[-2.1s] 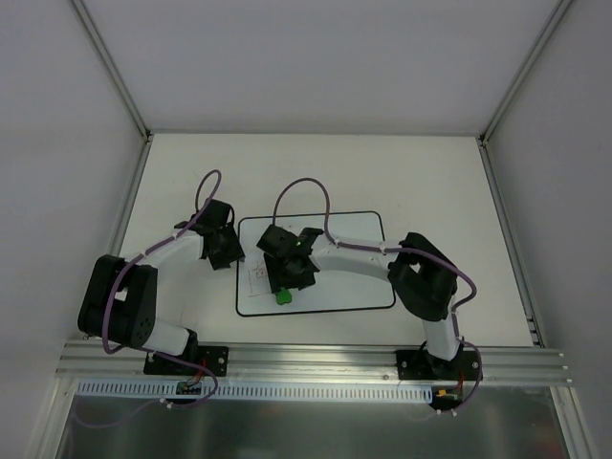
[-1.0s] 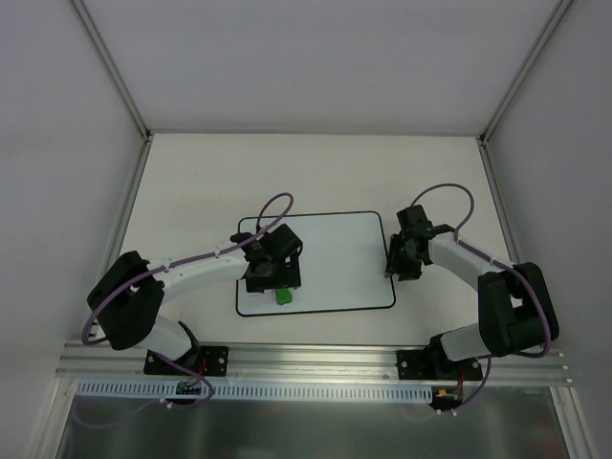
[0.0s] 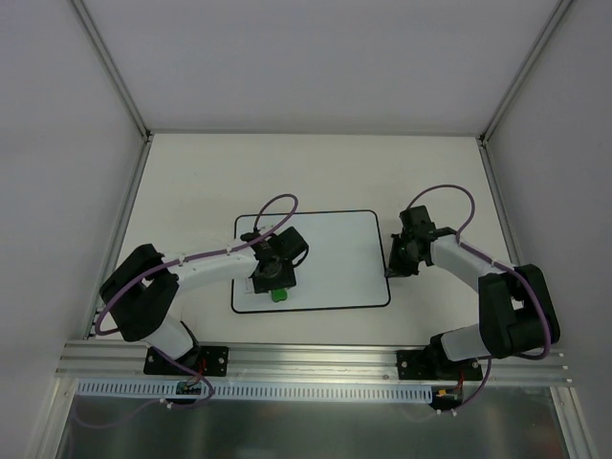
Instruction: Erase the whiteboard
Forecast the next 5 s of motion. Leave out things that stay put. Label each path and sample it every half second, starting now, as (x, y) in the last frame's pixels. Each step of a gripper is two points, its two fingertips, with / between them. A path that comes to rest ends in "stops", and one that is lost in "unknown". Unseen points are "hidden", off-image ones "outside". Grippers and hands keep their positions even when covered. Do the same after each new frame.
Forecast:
green eraser: (278, 288) (277, 288) (276, 288) (269, 285) (264, 280) (286, 268) (254, 258) (279, 255) (242, 252) (249, 269) (254, 275)
robot's left gripper: (269, 289)/(287, 286) (269, 287)/(284, 284) (273, 287)/(281, 286) (263, 284)/(268, 283) (267, 279)/(272, 279) (282, 267)/(287, 267) (252, 257)/(257, 257) (278, 254)/(283, 254) (237, 252)/(242, 251) (246, 269)/(251, 269) (267, 280)/(272, 280)

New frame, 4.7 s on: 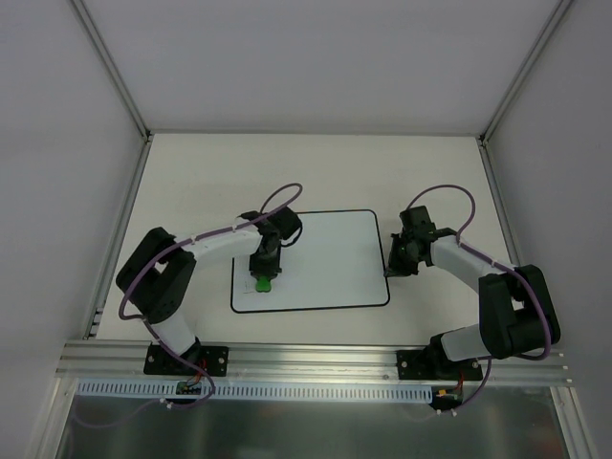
green eraser: (264, 279) (248, 273) (245, 274) (254, 288) (259, 296) (249, 299) (232, 302) (263, 291) (289, 274) (232, 243) (198, 229)
robot's left gripper: (263, 279)/(268, 279) (252, 273)/(257, 273) (239, 272)/(245, 271) (257, 293)/(262, 293) (256, 297)/(261, 296) (251, 296)/(256, 295) (228, 301)/(233, 299) (268, 281)/(273, 281) (291, 275)/(297, 275) (215, 234)/(220, 232) (194, 229)/(199, 227)
robot's right gripper: (386, 274)/(386, 274) (386, 273)/(386, 273) (386, 273)/(386, 273) (387, 273)/(387, 273) (387, 273)/(387, 273) (386, 273)/(386, 273) (380, 273)/(380, 273) (381, 272)/(381, 272) (384, 271)/(384, 271) (379, 268)/(401, 273) (381, 261)/(407, 266)

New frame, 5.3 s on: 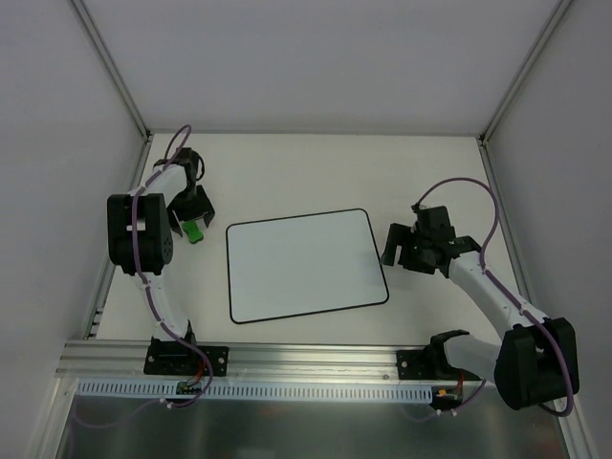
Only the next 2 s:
robot's left gripper: (182, 233)/(205, 225) (163, 210)/(198, 195) (127, 235)/(170, 226) (125, 257)/(168, 249) (128, 259)/(171, 251)
robot's right gripper: (382, 261)/(408, 266) (401, 233)/(435, 237) (469, 235)/(514, 239) (487, 262)/(534, 266) (483, 262)/(529, 266)

